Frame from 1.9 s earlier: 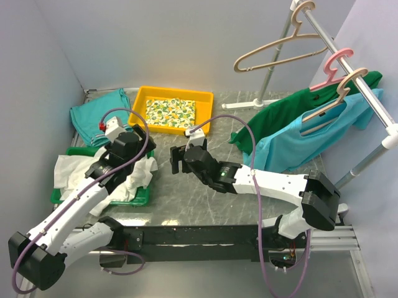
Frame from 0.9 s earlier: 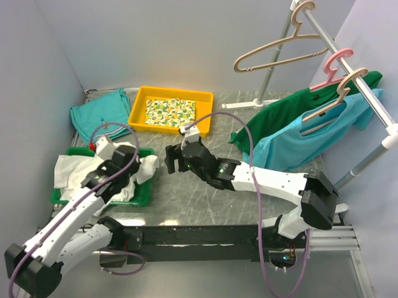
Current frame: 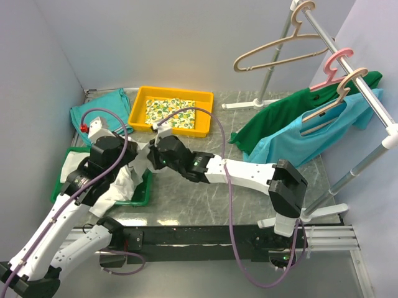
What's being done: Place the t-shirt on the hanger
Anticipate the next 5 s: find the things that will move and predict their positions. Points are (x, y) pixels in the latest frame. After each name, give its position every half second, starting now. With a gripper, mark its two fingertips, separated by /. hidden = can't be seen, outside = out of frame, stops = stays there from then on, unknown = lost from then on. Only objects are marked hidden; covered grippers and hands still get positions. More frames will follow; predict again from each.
white t-shirt with daisy print: (109, 174) (133, 164) (138, 167) (141, 168) (141, 168) (141, 164) (141, 153) (145, 137) (163, 141) (181, 158) (183, 165)
robot's left gripper: (134, 144)/(135, 144) (132, 142)/(147, 132) (136, 176)/(146, 169) (150, 169)/(162, 163) (154, 166)/(166, 161) (156, 167)/(167, 164) (139, 146)/(139, 146) (92, 66)/(92, 66) (110, 39)/(110, 39) (133, 122)/(133, 122) (139, 148)/(148, 145)
robot's right gripper: (149, 156)/(149, 156) (190, 127)/(190, 127) (178, 141)/(191, 139) (170, 141)/(182, 139) (166, 149)/(177, 148) (171, 151)/(172, 151) (175, 139)/(175, 139) (193, 67)/(193, 67) (220, 35)/(220, 35) (201, 120)/(201, 120) (193, 148)/(203, 147)

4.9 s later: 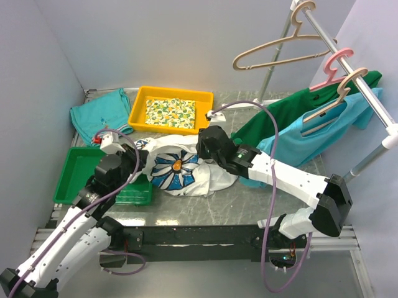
beige hanger: (287, 46) (287, 46) (287, 46) (288, 46) (288, 45) (287, 45) (288, 41) (290, 34) (275, 40) (241, 59) (193, 84)
robot's left gripper: (144, 152)/(146, 151) (127, 123)/(144, 119) (139, 123)/(156, 120) (139, 122)/(156, 120) (138, 121)/(155, 120) (135, 120)/(152, 118) (134, 119)/(152, 119) (133, 119)/(151, 119) (132, 119)/(151, 118) (125, 104)/(145, 103) (140, 106)/(158, 106)
robot's right gripper: (197, 147)/(201, 146) (179, 95)/(199, 95) (231, 51)/(248, 61) (235, 42)/(248, 56) (237, 46)/(249, 60) (235, 46)/(243, 56) (238, 47)/(240, 50) (236, 50)/(238, 53) (222, 60)/(225, 63) (201, 90)/(204, 92) (166, 141)/(169, 140)

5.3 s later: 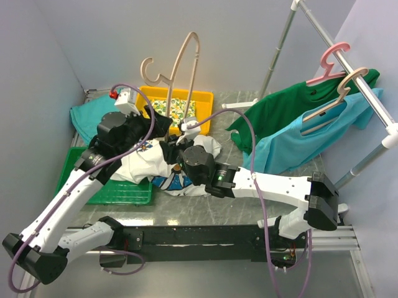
white t-shirt with daisy print: (177, 165) (177, 165) (177, 165) (177, 165) (177, 165) (179, 164) (182, 163) (183, 161) (186, 156) (175, 144) (163, 138)
beige hanger: (176, 91) (163, 98) (148, 116) (136, 140) (137, 153) (142, 155) (154, 159) (158, 156) (156, 153) (140, 143) (139, 136)
robot's left gripper: (155, 121)/(170, 119) (162, 113)/(163, 113) (146, 128)/(146, 128) (130, 158)/(130, 158) (132, 166)/(132, 167) (135, 169)/(135, 169) (146, 171)/(146, 171) (149, 168)/(149, 168) (152, 165)/(152, 165) (133, 152)/(134, 153) (148, 155)/(148, 155)
robot's right gripper: (161, 141)/(164, 140) (154, 149)/(157, 148) (165, 159)/(181, 155) (189, 171)/(200, 170) (196, 163)/(196, 163) (204, 132)/(204, 132) (205, 122)/(205, 122) (203, 120)/(203, 120) (183, 102)/(183, 102) (143, 113)/(143, 113) (160, 100)/(160, 100)

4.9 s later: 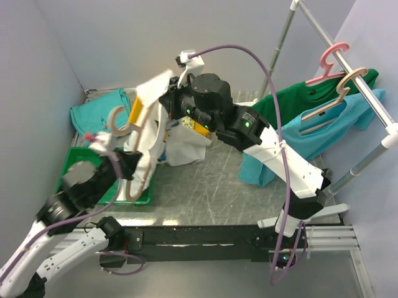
white t-shirt with daisy print: (162, 137) (169, 148) (169, 155) (170, 156) (172, 156) stops
beige hanger: (137, 133) (153, 151) (161, 155) (172, 152) (175, 151) (176, 152) (176, 153) (175, 151) (174, 145) (174, 139) (173, 137)
robot's left gripper: (141, 153)/(141, 153) (155, 164)/(155, 164) (159, 164)/(160, 164) (167, 165)/(167, 165) (167, 164)/(168, 164) (167, 164)/(167, 164) (167, 164)/(167, 164) (158, 153)/(169, 159) (136, 146)/(149, 150) (171, 179)/(181, 179) (180, 178)/(188, 174)
robot's right gripper: (158, 100)/(158, 100) (159, 112)/(159, 112) (166, 130)/(173, 127) (169, 136)/(182, 128) (162, 140)/(173, 130) (160, 145)/(170, 135) (163, 142)/(168, 138) (168, 138)/(170, 136) (165, 132)/(167, 131) (167, 124)/(170, 122) (167, 124)/(170, 122)

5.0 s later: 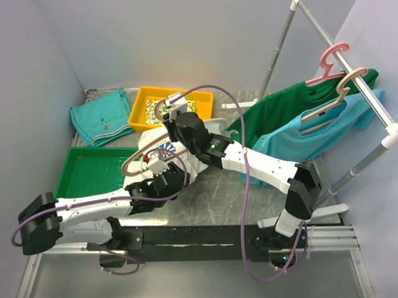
white t-shirt with daisy print: (175, 158) (175, 158) (174, 157) (176, 155) (178, 152) (178, 148) (175, 136) (173, 125) (172, 121) (164, 120) (171, 121)
beige hanger: (173, 137) (173, 137) (173, 137) (176, 133) (181, 127) (184, 123) (181, 109) (173, 93) (166, 87) (170, 79) (185, 70)
robot's left gripper: (181, 178)/(188, 174) (184, 176)/(190, 172) (187, 176)/(189, 175) (166, 171)/(166, 171) (144, 168)/(144, 168) (132, 158)/(132, 158) (119, 141)/(119, 141) (135, 80)/(135, 80) (130, 75)/(137, 74) (92, 47)/(115, 49) (72, 60)/(95, 65)
robot's right gripper: (167, 124)/(170, 122) (166, 124)/(169, 122) (166, 124)/(169, 123) (171, 118)/(174, 117) (178, 110)/(181, 109) (180, 109)/(183, 108) (177, 98)/(181, 96) (169, 63)/(173, 62) (153, 71)/(157, 70) (161, 56)/(165, 54) (193, 34)/(197, 32)

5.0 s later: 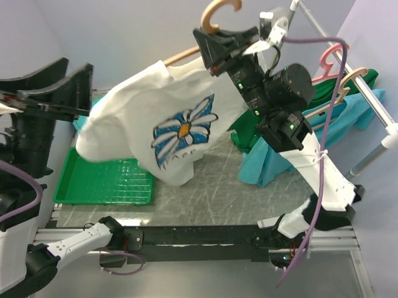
white t-shirt with daisy print: (171, 118) (170, 147) (170, 149) (174, 145) (180, 140) (189, 122) (211, 98) (220, 92) (227, 92) (237, 95) (241, 96)
beige hanger: (187, 66) (175, 94) (175, 97) (181, 93) (189, 86) (203, 64) (225, 44) (234, 37) (243, 44) (257, 48) (264, 50)
robot's left gripper: (68, 58)/(91, 62) (104, 101)/(119, 106) (127, 122)/(143, 129) (148, 127)/(148, 127) (157, 116)/(157, 117) (170, 94)/(171, 95) (188, 72)/(189, 73) (189, 64)/(190, 65) (199, 69)/(200, 70) (219, 67)/(219, 68) (230, 62)/(230, 63)
robot's right gripper: (193, 29)/(197, 27) (164, 81)/(167, 79) (166, 79)/(169, 78) (172, 77)/(175, 75) (185, 80)/(195, 75) (201, 97)/(217, 87) (168, 164)/(179, 152) (156, 167)/(167, 159) (180, 137)/(194, 136) (187, 133)/(200, 133) (179, 146)/(193, 144)

